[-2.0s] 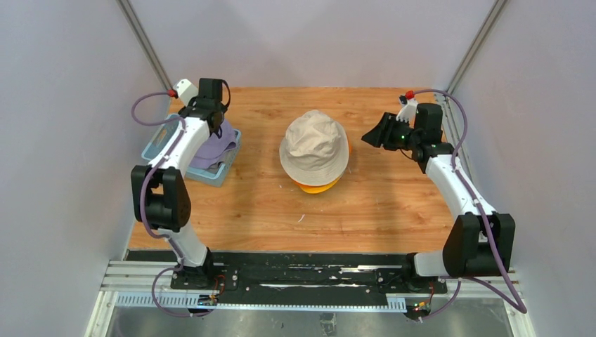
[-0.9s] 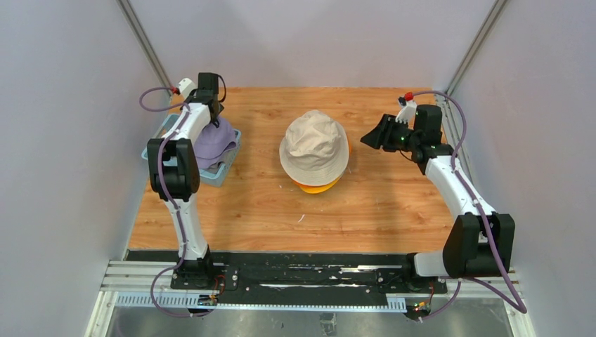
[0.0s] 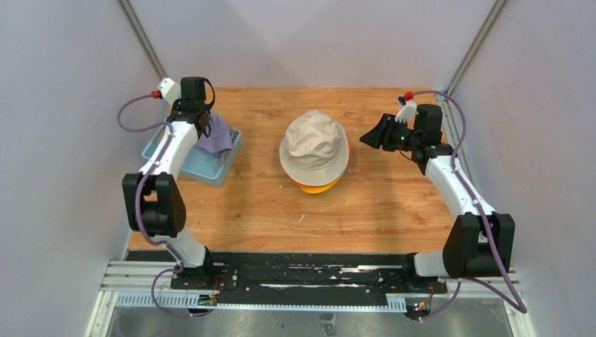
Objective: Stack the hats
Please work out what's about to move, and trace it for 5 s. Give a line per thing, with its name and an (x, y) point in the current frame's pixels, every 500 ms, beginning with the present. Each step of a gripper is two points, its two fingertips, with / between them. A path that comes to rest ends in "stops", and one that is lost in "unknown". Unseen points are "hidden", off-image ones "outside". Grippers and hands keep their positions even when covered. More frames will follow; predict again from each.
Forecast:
purple bucket hat: (213, 136) (209, 111) (206, 112) (216, 136) (219, 148) (213, 144) (213, 145) (216, 150) (216, 151) (223, 136) (243, 93)
gray bucket hat: (216, 143) (213, 106) (212, 109) (221, 129) (227, 139) stops
robot's left gripper: (198, 111)/(198, 111) (193, 88)/(193, 88) (194, 86)/(194, 85) (195, 119)/(196, 119) (203, 128)/(206, 123) (206, 123)/(206, 123) (201, 127)/(212, 113) (204, 130)/(216, 117) (209, 131)/(214, 126) (206, 114)/(206, 114) (224, 69)/(224, 69)

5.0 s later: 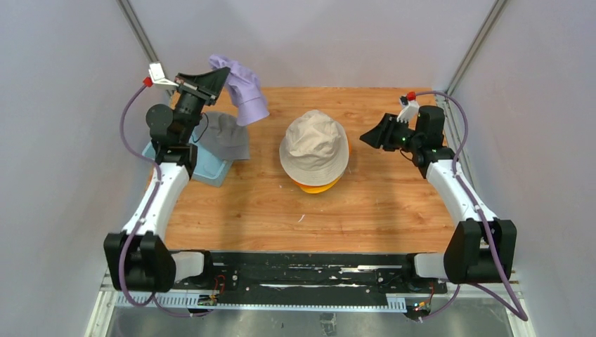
purple bucket hat: (244, 90) (273, 89) (298, 88) (314, 85) (319, 81) (318, 80) (318, 81) (319, 86) (308, 88) (301, 95) (294, 101)
robot's left gripper: (227, 67)/(227, 67) (257, 63)/(257, 63) (287, 62)/(287, 62) (307, 59)/(307, 59) (312, 54)/(312, 54) (313, 54)/(313, 54) (314, 53)/(314, 53) (317, 62)/(317, 62) (294, 65)/(294, 65) (287, 72)/(287, 72) (274, 79)/(274, 79)
robot's right gripper: (361, 137)/(369, 138) (360, 132)/(367, 133) (356, 121)/(361, 121) (350, 103)/(351, 105) (347, 96)/(345, 99) (342, 93)/(339, 95) (340, 97)/(337, 99) (336, 98)/(335, 99) (336, 99)/(336, 99) (327, 106)/(327, 106) (313, 106)/(313, 107)

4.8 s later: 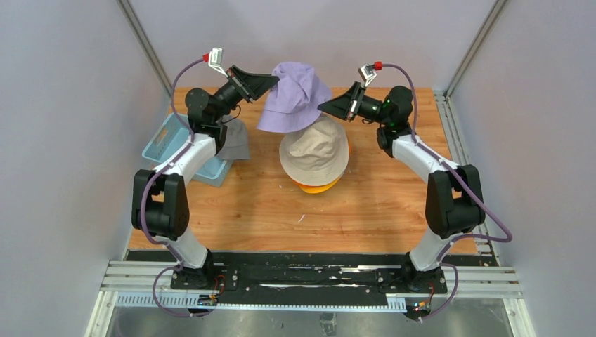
purple bucket hat: (293, 99) (295, 106) (296, 114) (306, 127) (313, 138) (313, 143) stops
robot's left gripper: (278, 77)/(278, 77) (273, 85)/(273, 85) (273, 97)/(274, 97) (288, 109)/(291, 109) (280, 116)/(287, 117) (281, 118)/(289, 118) (280, 117)/(290, 115) (273, 122)/(283, 119) (283, 124)/(290, 122) (284, 125)/(284, 125) (281, 132)/(281, 132)
robot's right gripper: (318, 106)/(318, 106) (310, 107)/(310, 107) (316, 111)/(316, 111) (333, 135)/(334, 135) (344, 148)/(344, 148) stops

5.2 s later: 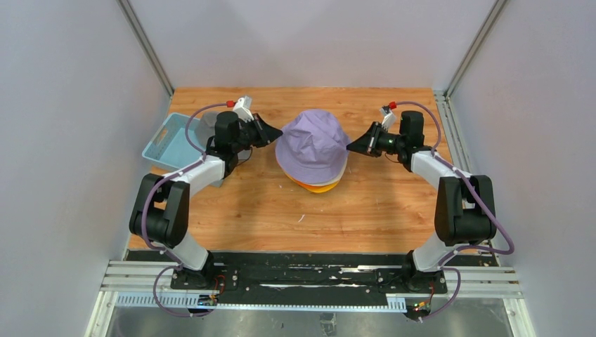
gray bucket hat: (223, 137) (223, 137) (223, 137) (223, 137) (225, 137) (236, 124) (259, 91) (286, 78) (304, 87) (307, 92) (309, 95)
robot's left gripper: (280, 132)/(280, 132) (276, 133)/(280, 132) (243, 118)/(257, 115) (221, 121)/(237, 113) (220, 120)/(235, 110) (223, 112)/(223, 112) (244, 70)/(244, 70) (277, 59)/(277, 59) (295, 67)/(295, 67) (301, 72)/(301, 72) (301, 72)/(301, 72)
robot's right gripper: (348, 147)/(349, 147) (349, 149)/(349, 149) (361, 140)/(371, 143) (366, 133)/(376, 136) (365, 133)/(376, 136) (365, 131)/(375, 134) (363, 124)/(371, 126) (352, 109)/(357, 110) (342, 98)/(344, 99) (341, 96)/(342, 97) (337, 101)/(338, 103)

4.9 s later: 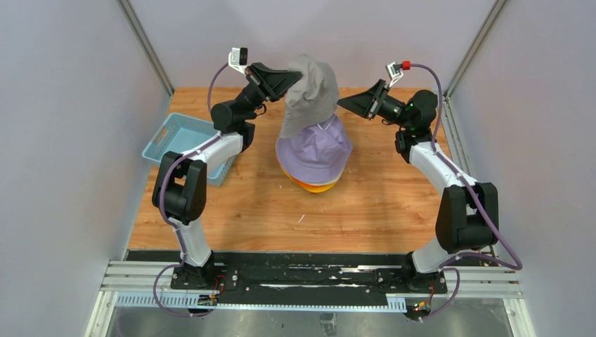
gray bucket hat: (309, 95) (309, 95) (309, 95) (307, 95) (292, 94) (276, 94) (272, 96) (279, 110) (294, 119) (307, 126) (312, 134)
robot's left gripper: (301, 72)/(301, 72) (301, 72)/(301, 72) (301, 73)/(301, 73) (301, 75)/(301, 75) (276, 65)/(276, 65) (266, 74)/(266, 74) (258, 74)/(258, 74) (263, 91)/(264, 90) (277, 100)/(280, 99) (281, 105)/(288, 103) (271, 108)/(282, 106)
robot's right gripper: (338, 100)/(339, 102) (334, 104)/(335, 106) (332, 105)/(332, 106) (329, 102)/(329, 103) (323, 85)/(323, 85) (298, 88)/(298, 88) (291, 86)/(291, 87) (301, 107)/(301, 107) (323, 121)/(323, 121) (340, 128)/(340, 128) (353, 141)/(354, 141)

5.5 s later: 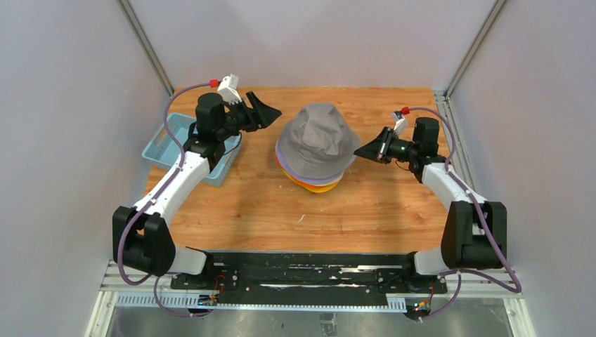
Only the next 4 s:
robot's left gripper: (268, 114)/(280, 112) (268, 129)/(280, 126) (276, 130)/(286, 127) (282, 133)/(289, 130) (285, 134)/(288, 133) (282, 134)/(282, 134) (278, 138)/(278, 138) (278, 132)/(278, 132) (269, 133)/(277, 131)

